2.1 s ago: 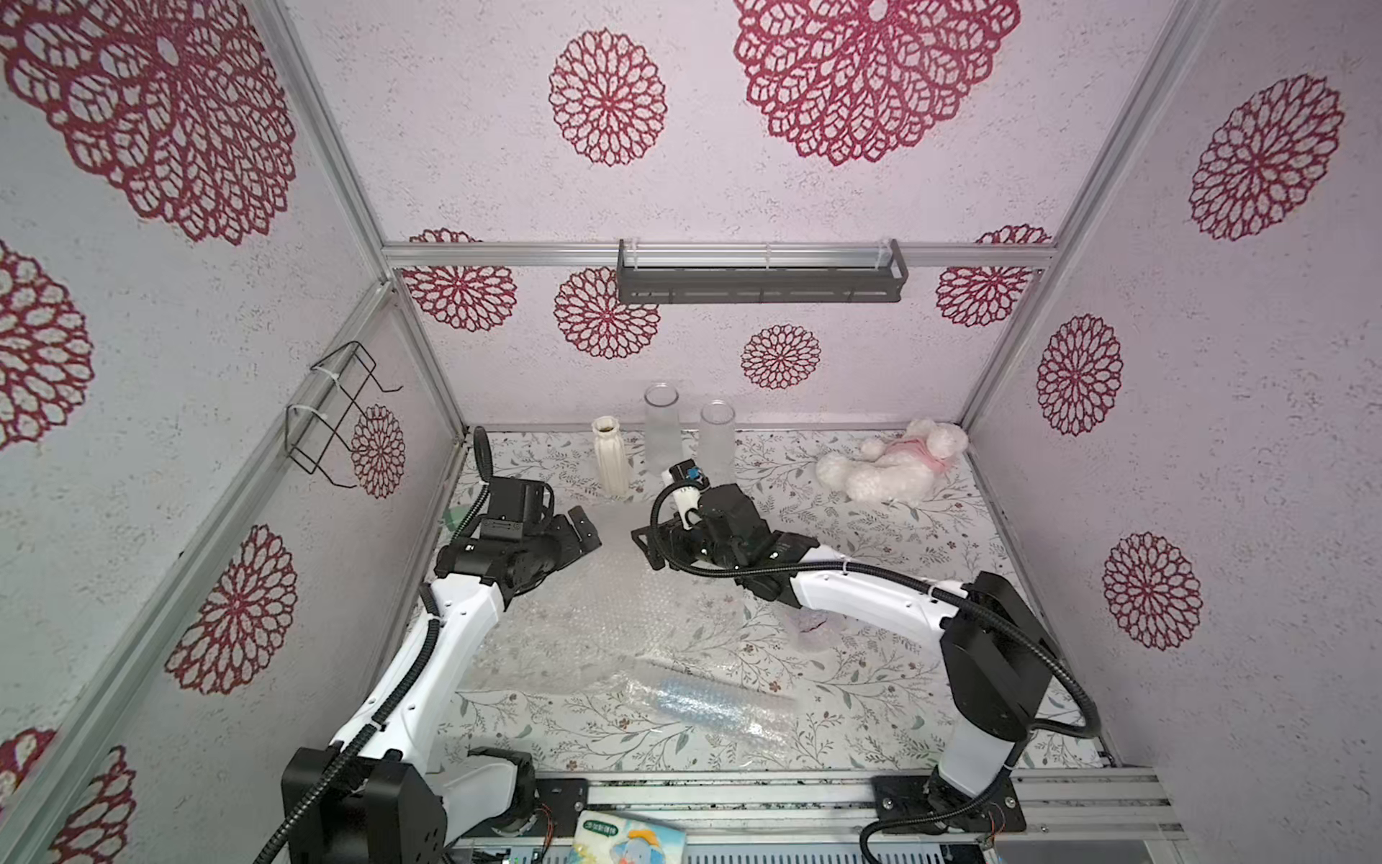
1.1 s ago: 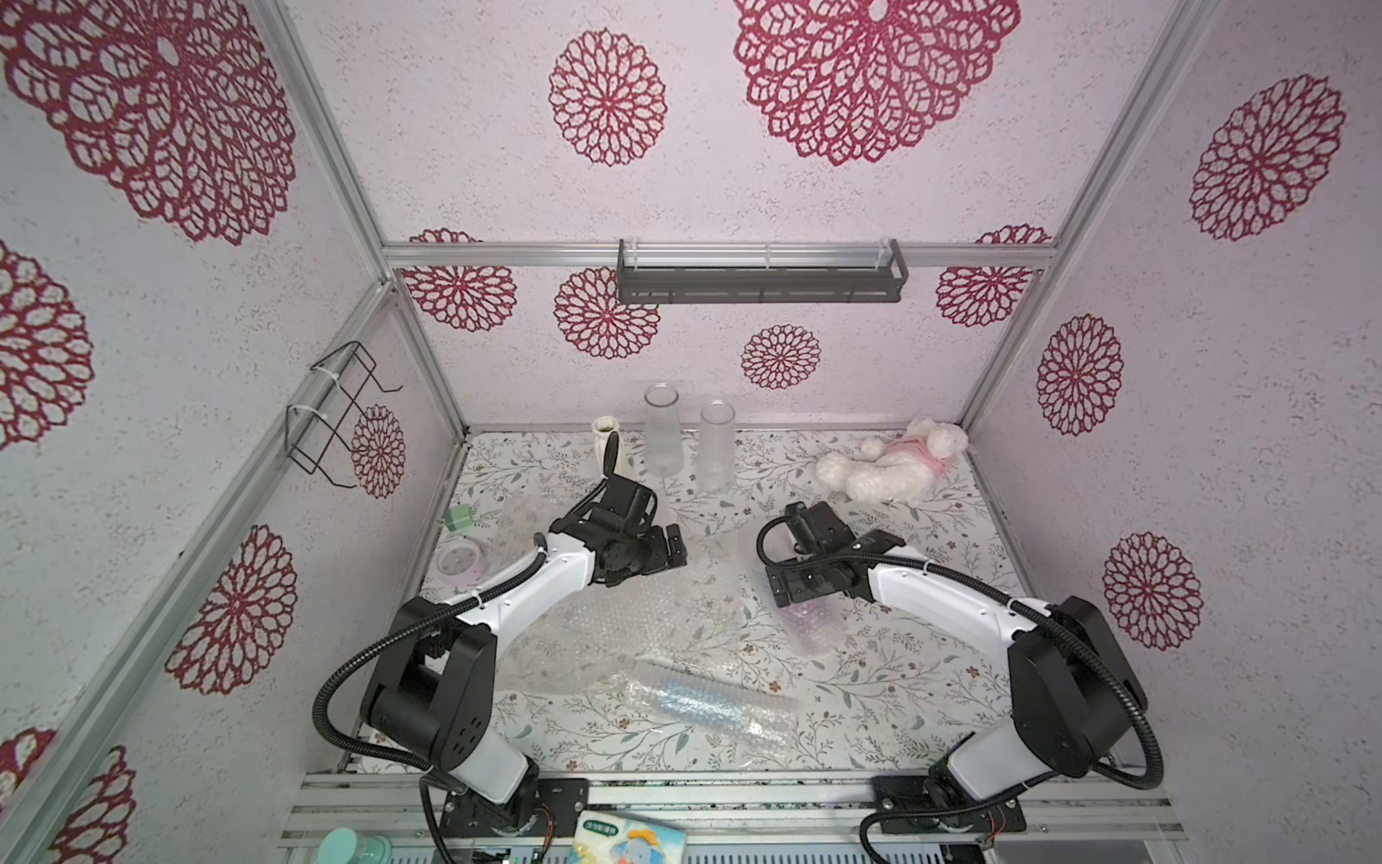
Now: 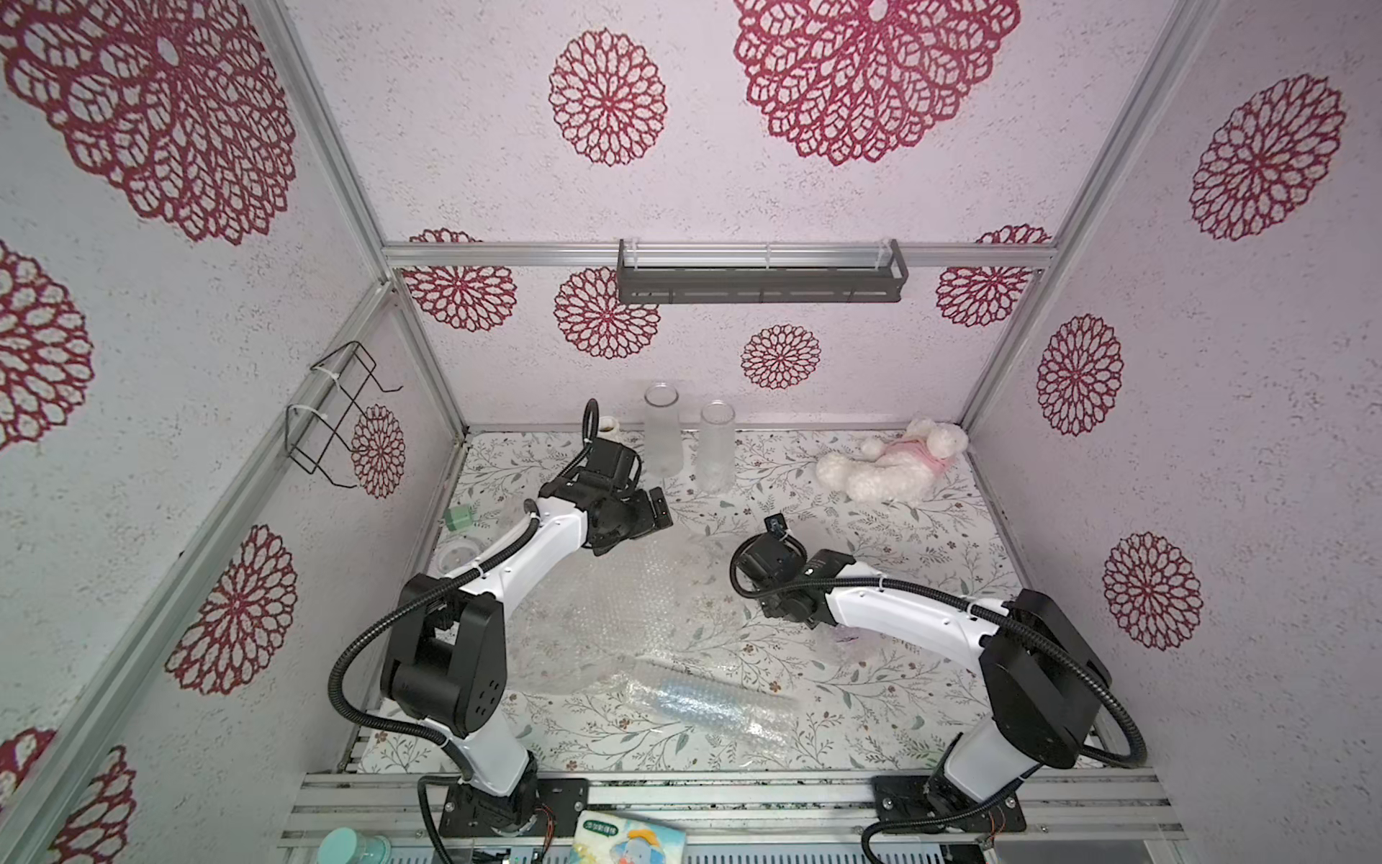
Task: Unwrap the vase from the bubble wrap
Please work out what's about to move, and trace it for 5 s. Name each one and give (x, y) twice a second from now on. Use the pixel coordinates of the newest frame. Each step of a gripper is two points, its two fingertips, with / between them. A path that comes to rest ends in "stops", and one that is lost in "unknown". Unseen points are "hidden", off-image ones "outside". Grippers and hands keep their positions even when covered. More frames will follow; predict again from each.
robot's left gripper: (622, 538)/(670, 518) (613, 549)/(664, 528) (669, 569)/(716, 553) (718, 567)/(753, 549) (718, 572)/(752, 553) (717, 567)/(750, 547) (729, 559)/(761, 538) (740, 559)/(772, 539) (734, 563)/(767, 542) (718, 559)/(752, 538) (716, 558)/(748, 536)
robot's right gripper: (774, 587)/(823, 573) (786, 551)/(842, 550) (833, 583)/(880, 590) (826, 598)/(861, 591) (823, 606)/(850, 595) (835, 596)/(837, 595) (863, 573)/(865, 573) (864, 597)/(868, 597) (853, 558)/(903, 559) (814, 568)/(855, 566) (792, 572)/(830, 568)

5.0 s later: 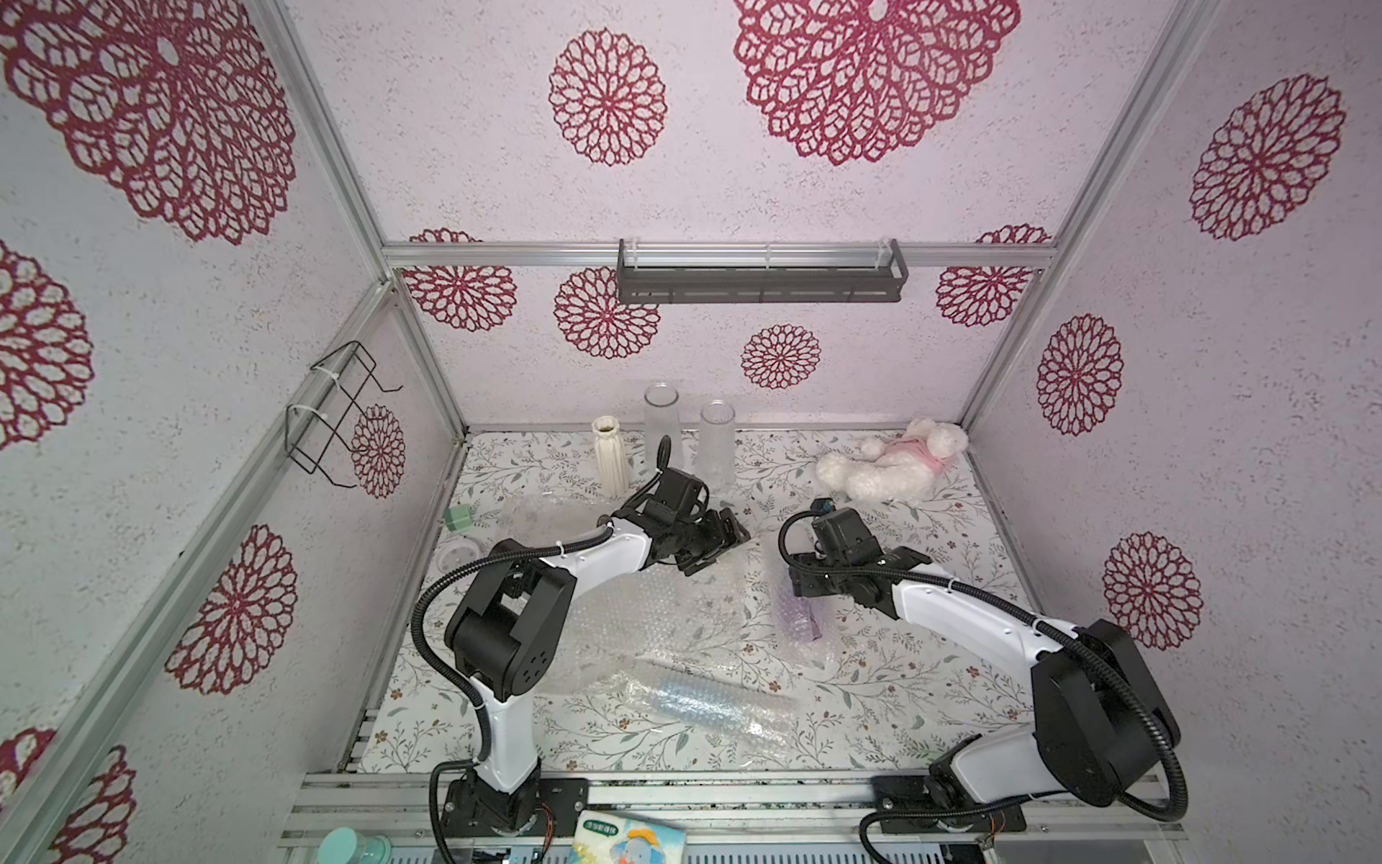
robot's left gripper: (716, 558)/(748, 536) (730, 548)/(760, 528) (752, 561)/(779, 542) (772, 570)/(792, 554) (770, 583)/(786, 569) (776, 576)/(786, 563) (777, 574)/(787, 563) (785, 571)/(786, 570) (781, 564)/(782, 563) (779, 550)/(780, 549) (772, 578)/(784, 564)
robot's right gripper: (792, 572)/(829, 568) (819, 574)/(855, 575) (842, 580)/(873, 583) (843, 583)/(874, 587) (841, 583)/(872, 586) (841, 582)/(871, 586) (841, 580)/(871, 584) (841, 579)/(871, 583) (842, 577)/(872, 580) (835, 566)/(871, 569) (819, 569)/(858, 566)

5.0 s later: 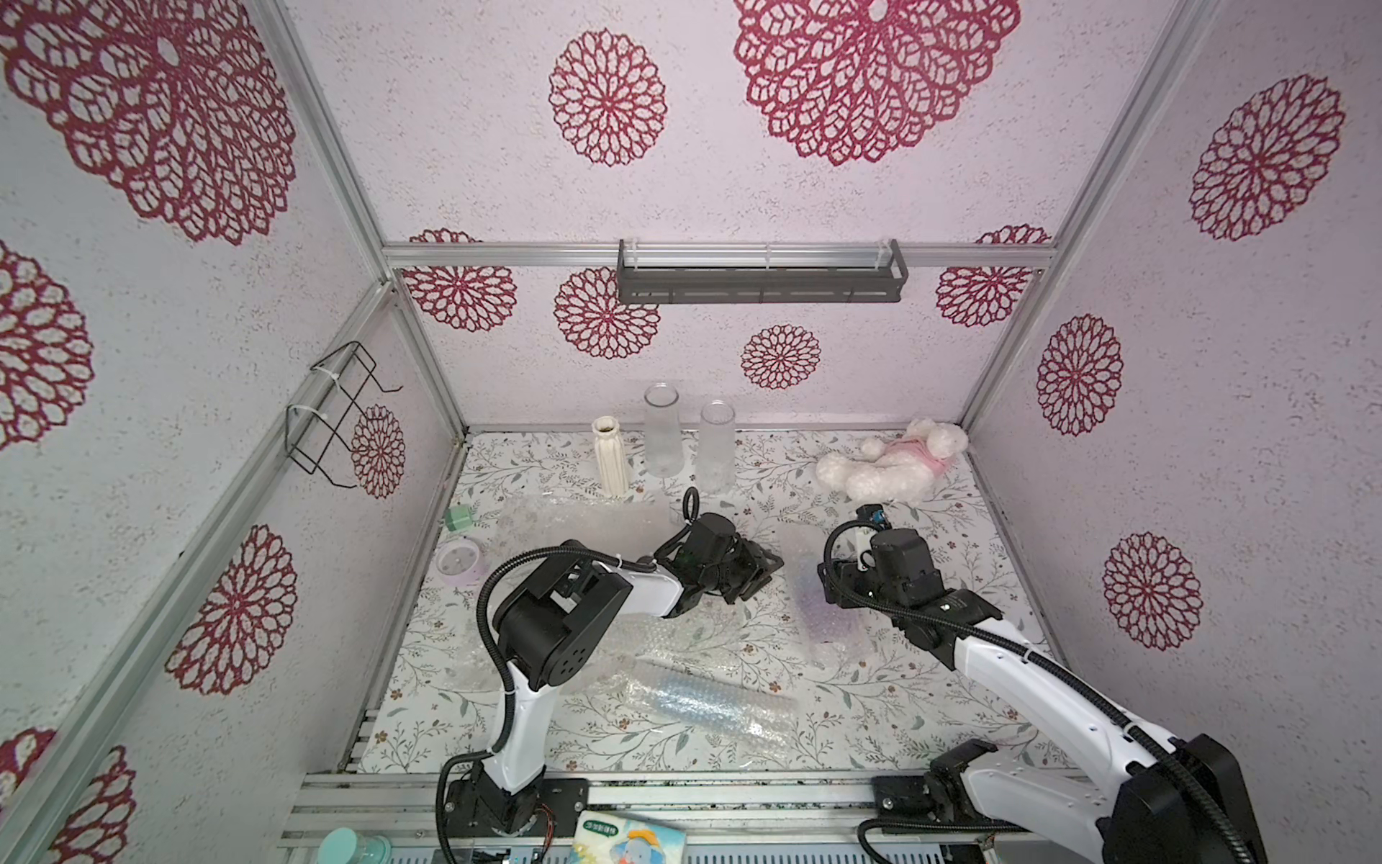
robot's left gripper: (771, 578)/(783, 563) (778, 580)/(785, 570) (781, 582)/(786, 572) (780, 584)/(786, 573) (784, 578)/(786, 574) (789, 554)/(789, 552) (819, 516)/(819, 515) (859, 518)/(860, 517) stops
robot's right gripper: (819, 569)/(858, 567) (821, 567)/(860, 565) (822, 565)/(860, 563) (823, 565)/(862, 563) (823, 565)/(862, 563) (828, 560)/(866, 558) (841, 557)/(881, 556) (874, 558)/(916, 561) (876, 562)/(919, 565) (850, 600)/(888, 606) (829, 604)/(864, 609)

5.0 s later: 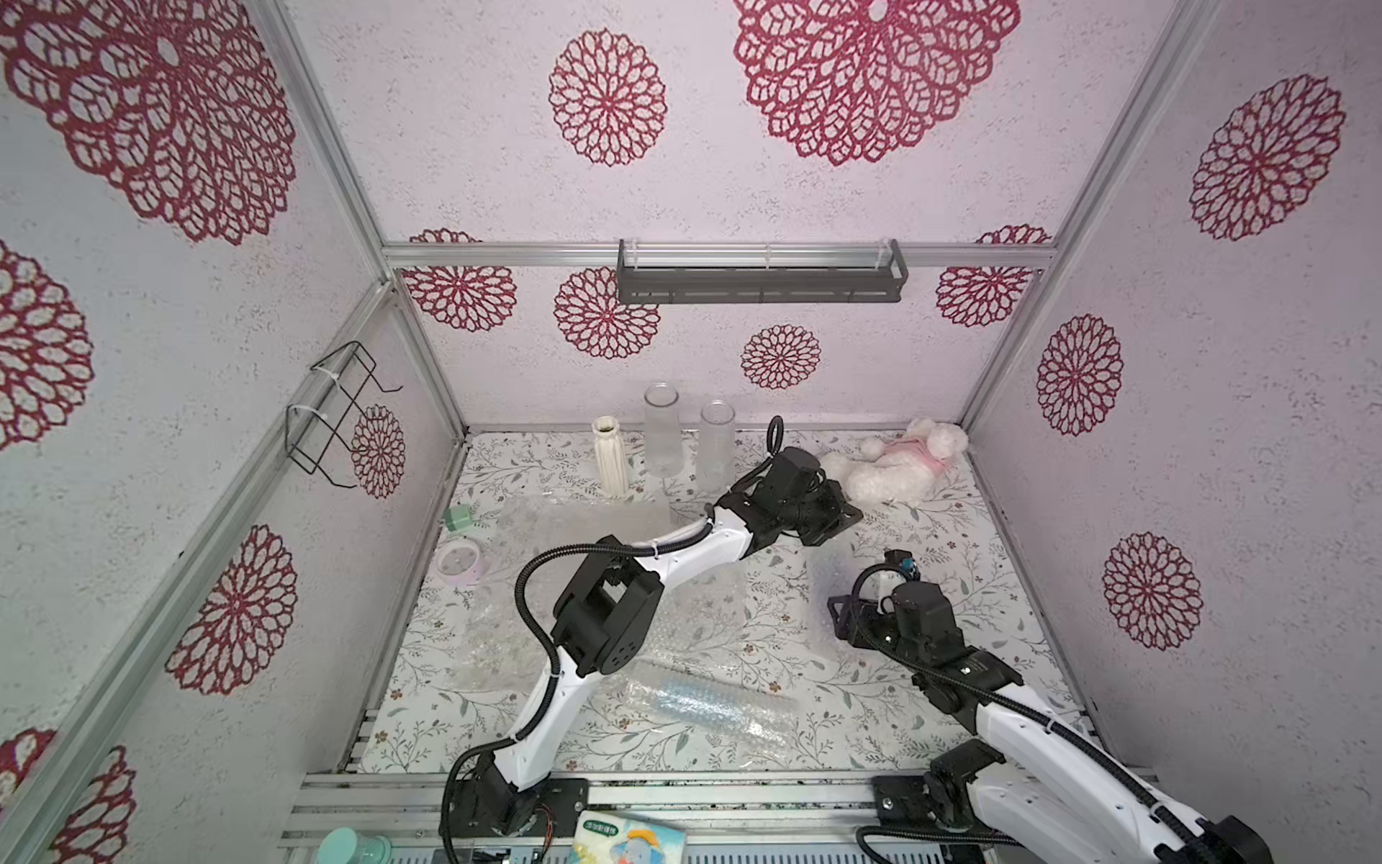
purple and blue glass vase: (838, 594) (817, 582) (805, 573) (796, 565) (793, 564) stops
clear bubble wrap sheet: (840, 590) (821, 580) (816, 577) (817, 578) (815, 575) stops
robot's left gripper: (860, 514)/(861, 513) (862, 508)/(863, 507) (861, 504)/(879, 493) (801, 520)/(847, 502) (752, 524)/(801, 523) (743, 548)/(792, 555) (727, 546)/(780, 557) (711, 534)/(763, 550) (706, 525)/(758, 540) stops
robot's right gripper: (827, 604)/(862, 608) (797, 608)/(830, 607) (873, 576)/(909, 586) (880, 567)/(922, 581) (876, 557)/(910, 575) (856, 506)/(883, 536) (823, 502)/(853, 534) (800, 529)/(830, 557) (804, 534)/(831, 562) (808, 536)/(830, 560) (801, 521)/(825, 542)

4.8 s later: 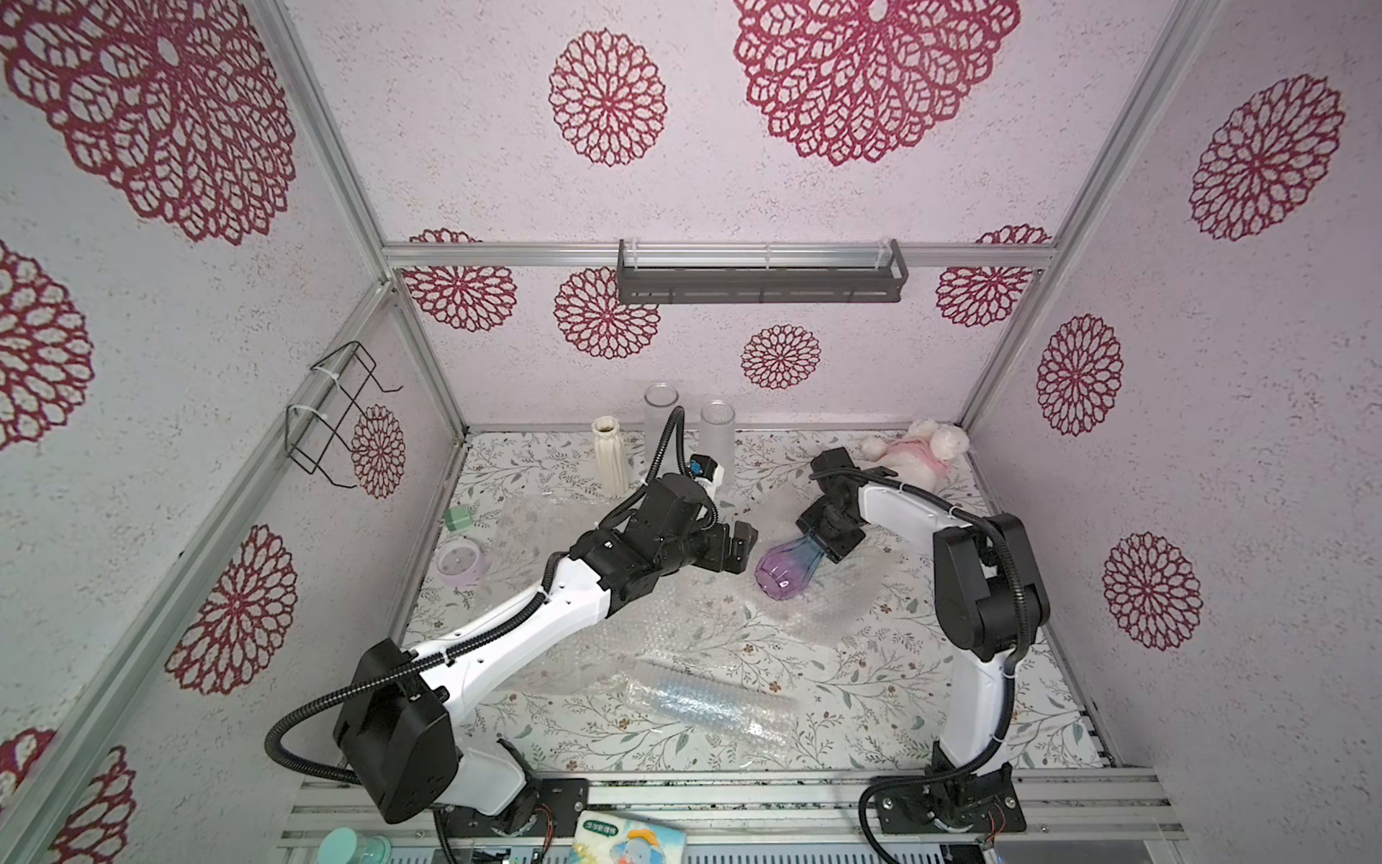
purple and blue glass vase: (788, 566) (780, 562) (773, 562) (774, 536) (786, 512) (881, 523) (954, 549) stops
robot's left gripper: (702, 522)/(754, 535) (693, 523)/(746, 535) (684, 526)/(738, 536) (664, 521)/(719, 528) (625, 524)/(681, 521) (628, 525)/(683, 523) (633, 525)/(688, 523) (634, 523)/(689, 520) (635, 522)/(689, 519) (631, 523)/(685, 521) (615, 535)/(672, 531)
robot's right gripper: (806, 531)/(829, 553) (788, 515)/(815, 531) (768, 521)/(801, 530) (765, 509)/(798, 515) (784, 470)/(817, 478) (886, 479)/(919, 494) (969, 507)/(1000, 530) (981, 504)/(1008, 528) (969, 503)/(998, 527) (959, 483)/(1000, 514) (919, 459)/(969, 483)

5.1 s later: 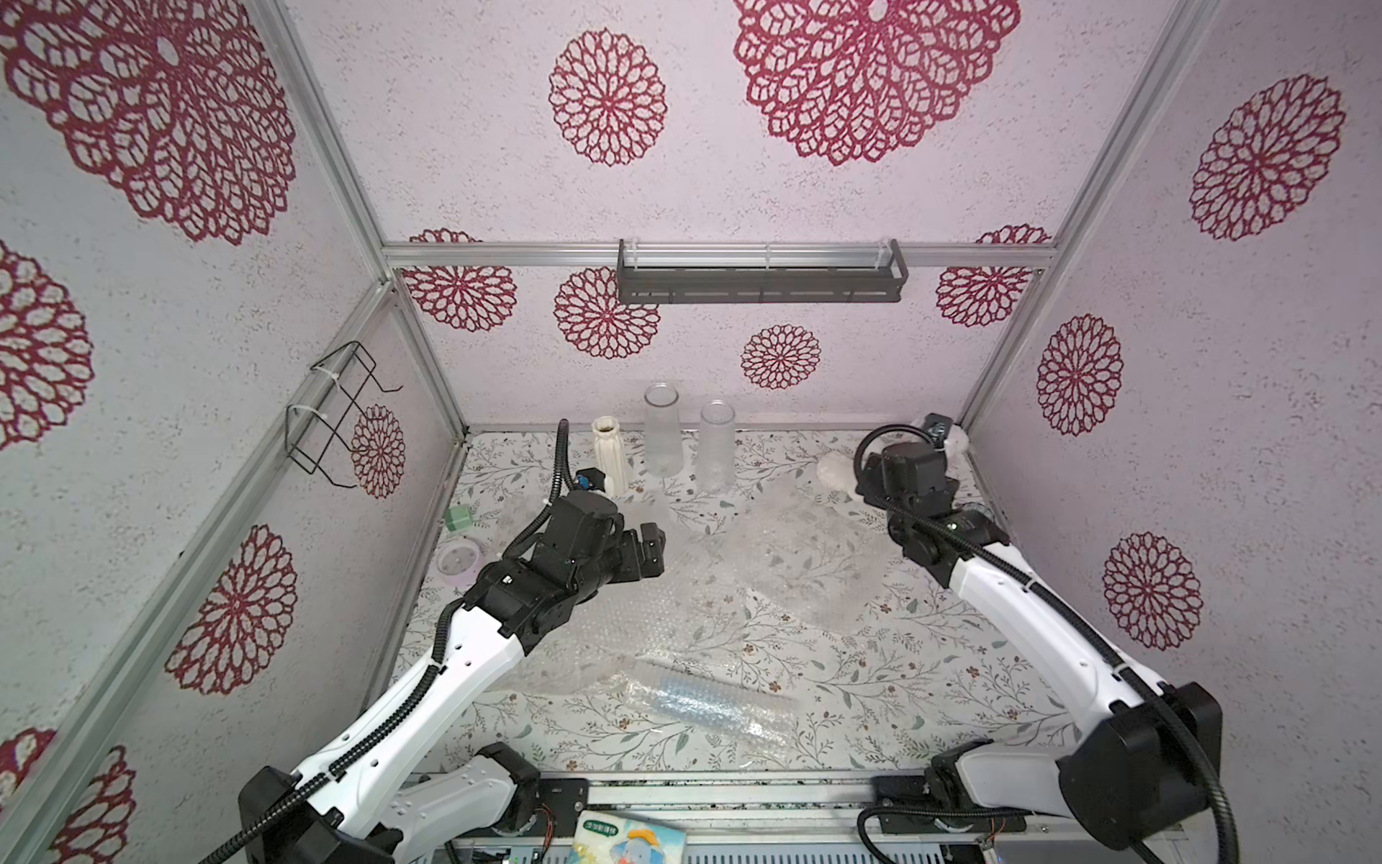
long bubble-wrapped blue vase: (708, 700) (708, 700) (708, 704) (710, 715) (719, 696) (754, 635) (735, 634) stops
robot's left gripper: (605, 544)/(662, 537) (571, 586)/(621, 560) (563, 592)/(608, 559) (565, 588)/(609, 556) (567, 584)/(610, 551) (577, 575)/(618, 542) (595, 573)/(635, 541) (596, 583)/(636, 551) (567, 588)/(604, 551) stops
robot's right gripper: (877, 463)/(929, 479) (702, 627)/(730, 589) (685, 723)/(699, 670) (688, 731)/(697, 683) (696, 704)/(706, 669) (728, 627)/(750, 613) (707, 609)/(740, 604) (699, 597)/(739, 578) (710, 616)/(740, 592) (731, 596)/(749, 587) (713, 606)/(729, 606)

